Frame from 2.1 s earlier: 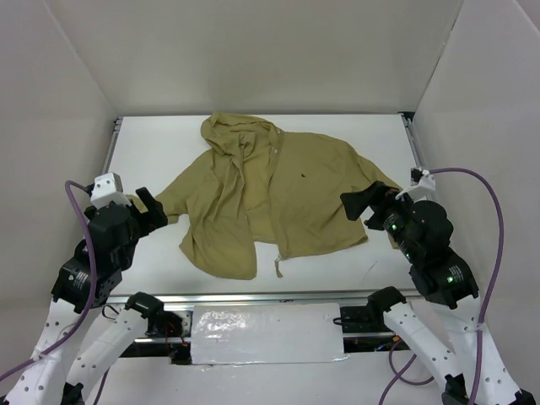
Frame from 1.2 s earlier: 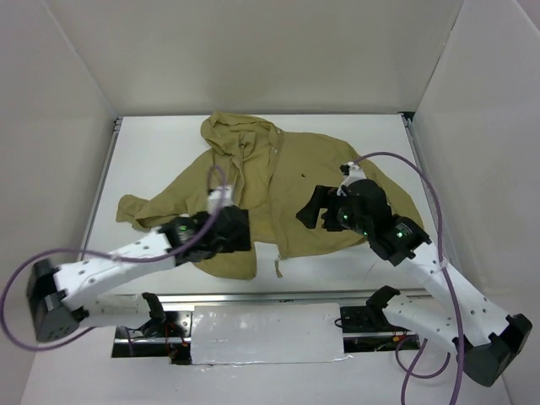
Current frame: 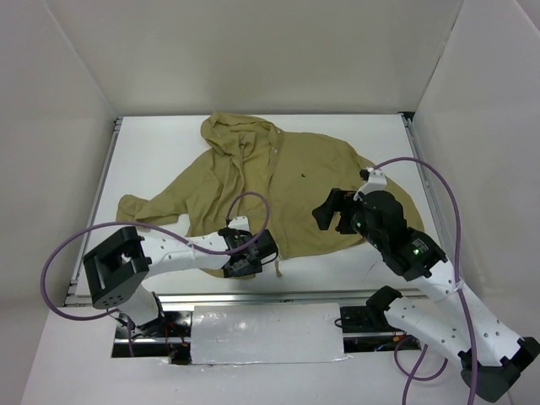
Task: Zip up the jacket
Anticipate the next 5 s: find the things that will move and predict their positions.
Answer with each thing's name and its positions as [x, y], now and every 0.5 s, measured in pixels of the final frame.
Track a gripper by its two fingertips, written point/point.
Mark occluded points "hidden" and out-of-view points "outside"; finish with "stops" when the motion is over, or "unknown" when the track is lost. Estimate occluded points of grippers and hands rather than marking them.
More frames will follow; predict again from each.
robot's left gripper: [234, 271]/[252, 268] [235, 273]/[251, 270] [249, 271]/[249, 271] [252, 256]/[252, 256] [244, 254]/[244, 254] [239, 255]/[239, 255] stops
robot's right gripper: [314, 211]/[340, 212] [314, 213]/[341, 214] [313, 216]/[338, 217] [295, 243]/[312, 241] [285, 256]/[297, 250] [282, 256]/[292, 248] [283, 261]/[292, 253] [278, 257]/[290, 246] [283, 256]/[293, 247] [282, 256]/[291, 249] [286, 255]/[286, 255]

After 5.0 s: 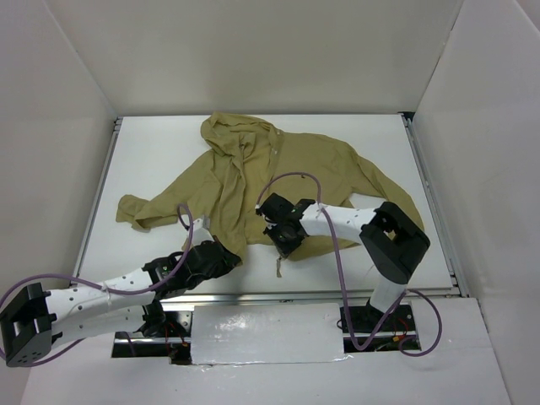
robot's left gripper: [238, 257]/[238, 257] [244, 240]/[244, 240] [254, 212]/[254, 212] [247, 206]/[247, 206] [238, 206]/[238, 206] [248, 207]/[248, 207] [253, 207]/[253, 207] [253, 212]/[253, 212] stops
robot's right gripper: [286, 255]/[286, 255] [279, 241]/[279, 241] [271, 236]/[271, 236] [276, 207]/[276, 207] [284, 226]/[284, 226] [273, 236]/[273, 236] [268, 232]/[268, 232] [269, 229]/[269, 229] stops

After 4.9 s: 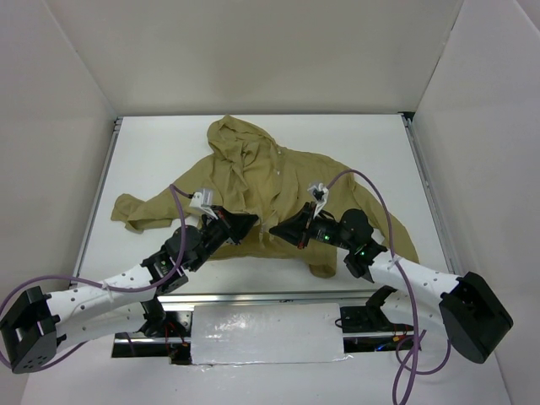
robot's left gripper: [256, 215]/[256, 215] [257, 216]/[257, 216] [258, 215]/[258, 215] [261, 218]/[261, 218] [261, 222]/[261, 222] [262, 226]/[262, 226] [261, 233]/[261, 233] [265, 236]/[265, 236] stops

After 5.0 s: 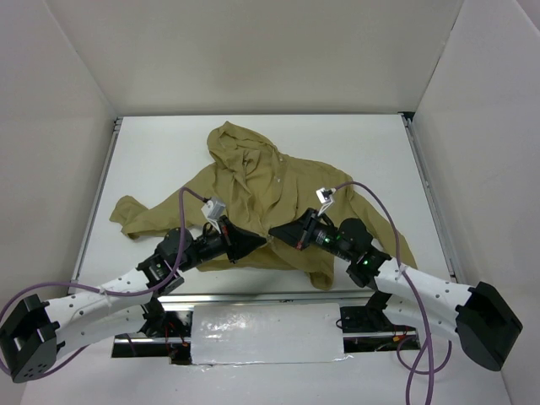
robot's left gripper: [265, 237]/[265, 237] [264, 237]/[264, 237] [269, 238]/[269, 238] [271, 245]/[271, 245] [272, 246]/[272, 246] [266, 248]/[266, 248] [269, 252]/[269, 252] stops
robot's right gripper: [270, 230]/[270, 230] [272, 229]/[272, 229] [273, 227]/[273, 227] [274, 226]/[274, 226] [271, 227]/[272, 227] [269, 231]/[276, 230] [276, 238]/[287, 235] [278, 263]/[284, 262] [273, 261]/[276, 261] stops

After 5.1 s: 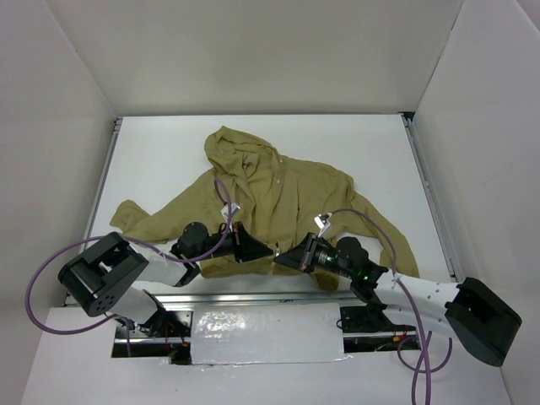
olive hooded jacket: [269, 215] [269, 215] [269, 215] [269, 215] [269, 215] [269, 215] [269, 216] [269, 212] [267, 204] [271, 197] [273, 198]
robot's left gripper: [272, 250]/[272, 250] [272, 251]/[272, 251] [271, 254]/[271, 254] [272, 266]/[272, 266] [269, 266]/[269, 266] [269, 270]/[269, 270] [268, 280]/[268, 280] [264, 283]/[264, 283] [255, 261]/[255, 261] [250, 260]/[250, 260] [256, 268]/[256, 268]
robot's right gripper: [274, 258]/[274, 258] [271, 259]/[271, 259] [269, 257]/[269, 257] [273, 265]/[273, 265] [270, 263]/[270, 263] [271, 248]/[271, 248] [268, 224]/[268, 224] [260, 132]/[260, 132] [267, 109]/[267, 109] [276, 96]/[276, 96] [267, 100]/[267, 100]

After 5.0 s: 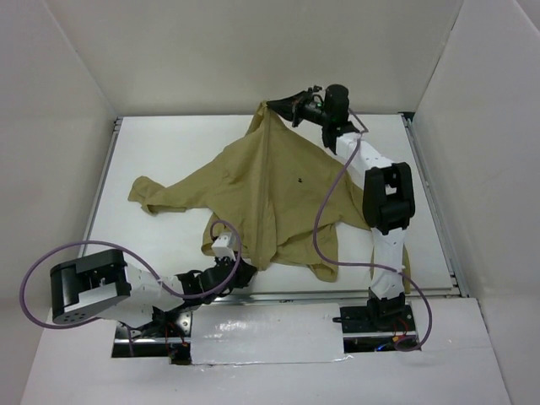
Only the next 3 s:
olive hooded jacket: [273, 198] [268, 187] [268, 201] [268, 203] [269, 199] [272, 198] [273, 198]
robot's left gripper: [255, 269]/[255, 269] [267, 263]/[267, 263] [269, 272]/[269, 272] [272, 273]/[272, 273] [270, 269]/[270, 269] [234, 245]/[260, 241] [122, 186]/[151, 165]
robot's right gripper: [268, 102]/[268, 102] [270, 95]/[270, 95] [260, 190]/[260, 190] [262, 189]/[262, 189] [262, 107]/[262, 107] [269, 90]/[280, 108] [393, 174]/[419, 170]

